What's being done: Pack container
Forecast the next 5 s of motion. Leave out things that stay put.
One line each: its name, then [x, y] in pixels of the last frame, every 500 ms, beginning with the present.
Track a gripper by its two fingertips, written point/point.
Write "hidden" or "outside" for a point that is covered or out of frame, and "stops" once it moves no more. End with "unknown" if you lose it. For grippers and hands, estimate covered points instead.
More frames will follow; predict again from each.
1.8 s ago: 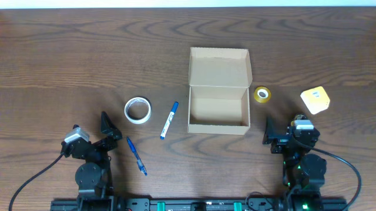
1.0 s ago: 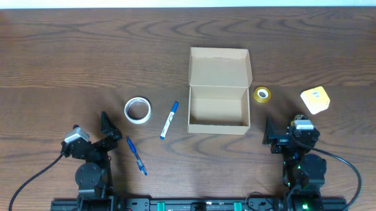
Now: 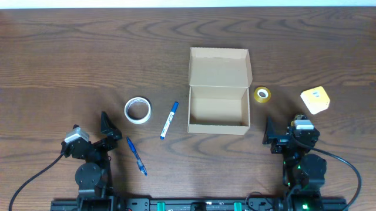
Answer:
robot's left gripper: [77, 125]/[103, 113] [77, 125]/[103, 113] [68, 119]/[95, 107] [51, 107]/[88, 97] [60, 71]/[99, 63] [58, 79]/[99, 72] [64, 80]/[104, 73] [61, 80]/[100, 72] [63, 84]/[101, 75] [71, 85]/[107, 77] [73, 80]/[109, 71]
robot's right gripper: [270, 118]/[301, 118] [270, 118]/[301, 118] [282, 108]/[317, 111] [319, 96]/[363, 106] [320, 80]/[370, 82] [307, 96]/[353, 92] [302, 97]/[347, 92] [297, 86]/[342, 78] [287, 90]/[330, 79] [280, 94]/[320, 81] [300, 95]/[335, 108]

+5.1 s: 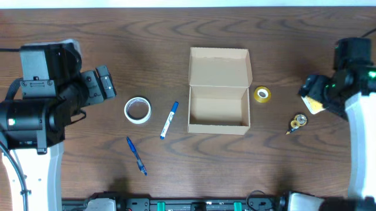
yellow notepad: [316, 100] [316, 100] [316, 100] [315, 100] [314, 100] [309, 83] [302, 62] [280, 57] [238, 75] [212, 90] [212, 99]
robot's left gripper: [73, 85]/[110, 76] [72, 87]/[108, 78] [77, 84]/[112, 75] [78, 84]/[114, 75] [82, 82]/[117, 73] [82, 80]/[117, 72] [82, 80]/[117, 71] [82, 81]/[117, 73] [80, 86]/[115, 77] [76, 90]/[111, 81] [70, 91]/[107, 82]
robot's right gripper: [306, 92]/[338, 109] [338, 89]/[356, 116] [317, 85]/[334, 109] [315, 82]/[327, 106] [310, 88]/[322, 111] [311, 90]/[321, 107] [308, 67]/[321, 82] [268, 35]/[289, 43] [213, 67]/[237, 64] [195, 88]/[219, 79] [204, 107]/[219, 90]

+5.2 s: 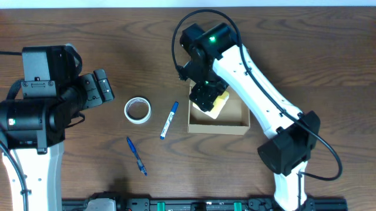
yellow notepad: [212, 103] [212, 118] [213, 115] [215, 112] [212, 110] [206, 108] [203, 108] [203, 108] [203, 108] [204, 108] hidden
robot's right gripper: [203, 110]/[217, 91] [207, 125]/[218, 107] [209, 114]/[221, 97] [207, 114]/[218, 97] [198, 122]/[210, 102] [218, 99]/[224, 94] [217, 112]/[217, 112] [200, 110]/[200, 110] [199, 96]/[199, 96] [206, 88]/[206, 88] [200, 88]/[200, 88]

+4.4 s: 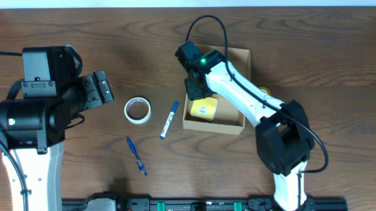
robot's left gripper: [69, 93]/[105, 83] [67, 92]/[104, 83] [67, 93]/[104, 83] [67, 93]/[104, 84] [67, 94]/[104, 84] [68, 93]/[105, 84] [69, 94]/[106, 84] [70, 93]/[107, 84] [70, 93]/[107, 84] [70, 93]/[106, 84] [90, 102]/[120, 93]
robot's right gripper: [202, 93]/[202, 93] [204, 85]/[204, 85] [199, 107]/[199, 107] [193, 114]/[193, 114] [202, 98]/[202, 98] [216, 96]/[216, 96] [212, 90]/[212, 90] [213, 91]/[213, 91] [263, 80]/[263, 80] [283, 92]/[283, 92] [280, 90]/[280, 90]

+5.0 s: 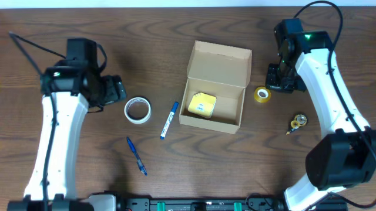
white tape roll: [137, 110] [137, 110] [137, 110] [137, 110] [137, 110] [134, 115] [133, 116] [136, 84] hidden hidden [219, 100]
robot's left gripper: [90, 102]/[120, 93] [132, 109]/[155, 107] [142, 112]/[160, 114] [139, 109]/[157, 111] [140, 116]/[154, 117] [146, 116]/[147, 116] [145, 119]/[145, 119] [156, 81]/[156, 81] [203, 90]/[204, 91] [218, 95]/[218, 95] [230, 106]/[231, 106]
robot's right gripper: [280, 90]/[280, 90] [284, 70]/[285, 70] [285, 71]/[286, 71] [289, 68]/[291, 69] [290, 68]/[293, 68] [285, 64]/[305, 67] [283, 59]/[319, 65] [302, 58]/[337, 68] [302, 58]/[337, 68] [328, 58]/[363, 71] [330, 58]/[365, 72]

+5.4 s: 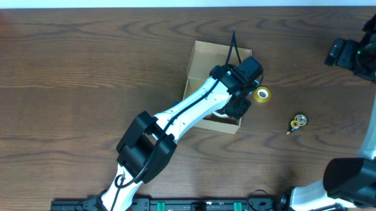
white tape roll: [223, 105] [224, 104] [229, 107] stops
open cardboard box: [216, 87] [217, 87] [224, 89] stops
robot's left gripper: [234, 111]/[234, 111] [237, 108]/[238, 108] [228, 106]/[243, 118] [225, 83]/[240, 95] [173, 48]/[192, 54] [135, 43]/[153, 43] [121, 43]/[140, 43] [117, 38]/[139, 38] stops
robot's right gripper: [330, 58]/[365, 72] [328, 61]/[362, 74] [328, 61]/[362, 74] [325, 64]/[359, 78] [295, 90]/[322, 102] [273, 97]/[296, 103] [270, 99]/[289, 104] [260, 102]/[279, 105] [262, 90]/[282, 93] [264, 90]/[284, 92] [265, 94]/[279, 95]

